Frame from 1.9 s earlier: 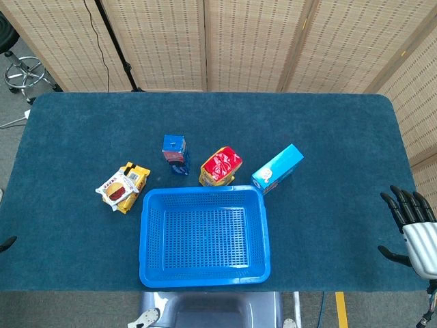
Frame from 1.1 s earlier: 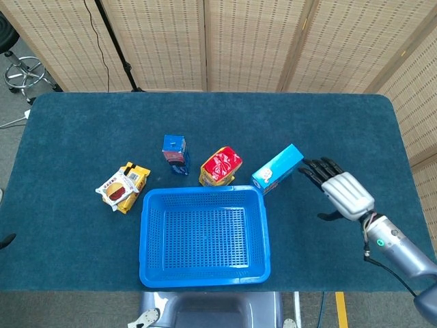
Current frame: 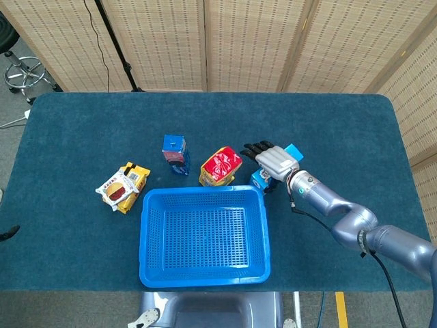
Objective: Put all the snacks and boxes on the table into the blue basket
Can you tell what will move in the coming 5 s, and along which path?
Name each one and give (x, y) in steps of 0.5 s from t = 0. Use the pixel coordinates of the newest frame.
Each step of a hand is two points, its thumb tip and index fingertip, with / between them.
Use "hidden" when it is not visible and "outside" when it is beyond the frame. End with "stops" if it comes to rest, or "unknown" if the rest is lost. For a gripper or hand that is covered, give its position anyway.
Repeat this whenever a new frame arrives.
light blue box: (277, 169) (277, 170) (290, 175) (253, 203) (237, 221) (227, 236) stops
left robot hand: (19, 227)/(0, 177) (21, 228)/(0, 177) (23, 229)/(0, 178) (24, 231)/(0, 179) (23, 231)/(0, 179) (25, 232)/(0, 180) (31, 232)/(10, 179) (66, 228)/(59, 177) (100, 217)/(96, 168) (121, 212)/(118, 168) (126, 203)/(123, 177)
right robot hand: (267, 190)/(241, 152) (268, 187)/(257, 165) (286, 199)/(269, 175) (246, 234)/(230, 217) (233, 257)/(212, 243) (231, 263)/(195, 241) (287, 218)/(255, 178) (358, 232)/(359, 179) (373, 242)/(383, 189) (375, 244)/(387, 190) (378, 243)/(391, 189)

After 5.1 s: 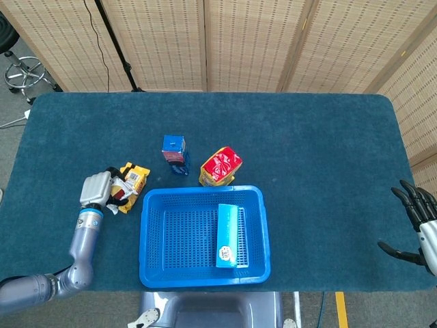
white snack packet: (115, 193) (107, 189) (145, 209) (186, 231) (193, 234) stops
yellow cracker pack with black stripe: (126, 187) (126, 187) (126, 187) (126, 187) (126, 187) (126, 187) (128, 186) (127, 184) (127, 179) (141, 192) (174, 242)
left robot hand: (127, 201)/(124, 179) (120, 194)/(116, 174) (155, 218)/(157, 195) (177, 251)/(197, 205) (130, 209)/(131, 157) (114, 200)/(105, 156) (128, 203)/(118, 162) (131, 200)/(120, 164) (129, 197)/(122, 159) (139, 214)/(142, 170) (162, 262)/(184, 220)
right robot hand: (378, 243)/(392, 189) (375, 245)/(387, 190) (376, 245)/(388, 190) (373, 246)/(383, 192) (368, 250)/(376, 195) (368, 249)/(375, 195) (366, 250)/(372, 196) (364, 251)/(370, 197) (363, 252)/(368, 198) stops

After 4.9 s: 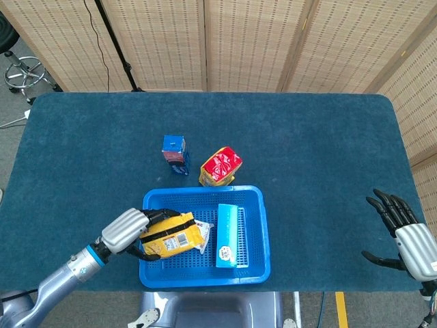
yellow cracker pack with black stripe: (171, 236) (182, 258) (187, 258) stops
yellow and red Lipo bag: (220, 168) (220, 168) (220, 168) (220, 168) (220, 168) (220, 168) (220, 168) (221, 172) (235, 166) (240, 178) (210, 221)
left robot hand: (160, 257)/(180, 214) (167, 276)/(194, 238) (152, 253)/(173, 204) (89, 228)/(91, 176) (54, 227)/(42, 176) (51, 224)/(38, 174) (47, 223)/(32, 173) (46, 223)/(30, 173) (49, 225)/(36, 175) (51, 227)/(39, 177) (52, 228)/(40, 178)
right robot hand: (363, 253)/(367, 198) (363, 253)/(367, 198) (362, 249)/(365, 195) (348, 215)/(344, 160) (294, 187)/(277, 139) (255, 178)/(233, 132) (231, 184)/(206, 141) (221, 187)/(207, 164) (235, 179)/(222, 154) (248, 194)/(231, 164) (225, 237)/(198, 209)

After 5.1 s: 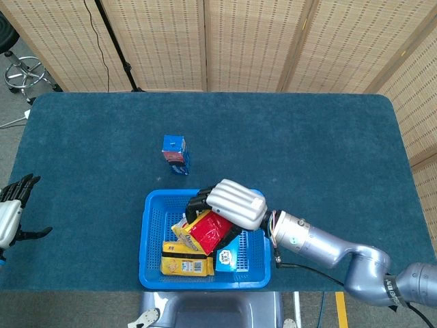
yellow and red Lipo bag: (203, 230) (184, 258) (195, 226) (197, 227) (197, 227) (197, 227) (197, 227) (197, 227) (197, 227) (197, 227) (203, 227)
blue and pink Oreo box: (176, 155) (176, 155) (176, 155) (176, 155) (176, 155) (176, 155) (176, 155) (176, 153) (164, 159) (136, 178) (148, 232)
left robot hand: (52, 228)/(40, 178) (53, 228)/(40, 178) (58, 225)/(47, 174) (77, 216)/(70, 163) (117, 191)/(116, 136) (154, 174)/(160, 124) (175, 167)/(182, 125) (184, 162)/(186, 136) (172, 169)/(171, 151) (139, 189)/(139, 170) (146, 241)/(149, 222)
right robot hand: (218, 247)/(189, 220) (196, 273)/(165, 246) (226, 251)/(191, 202) (294, 229)/(275, 175) (345, 248)/(341, 194) (352, 249)/(355, 195) (353, 245)/(358, 192) (354, 243)/(361, 190) (352, 245)/(357, 191) (348, 248)/(351, 195) (345, 249)/(348, 195)

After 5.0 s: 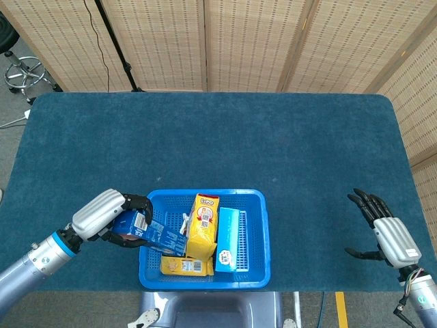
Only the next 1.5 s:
blue and pink Oreo box: (148, 232) (156, 249) (159, 240) (167, 238)
left robot hand: (146, 241)/(149, 222) (153, 254)/(158, 235) (144, 241)/(158, 189) (113, 215)/(114, 159)

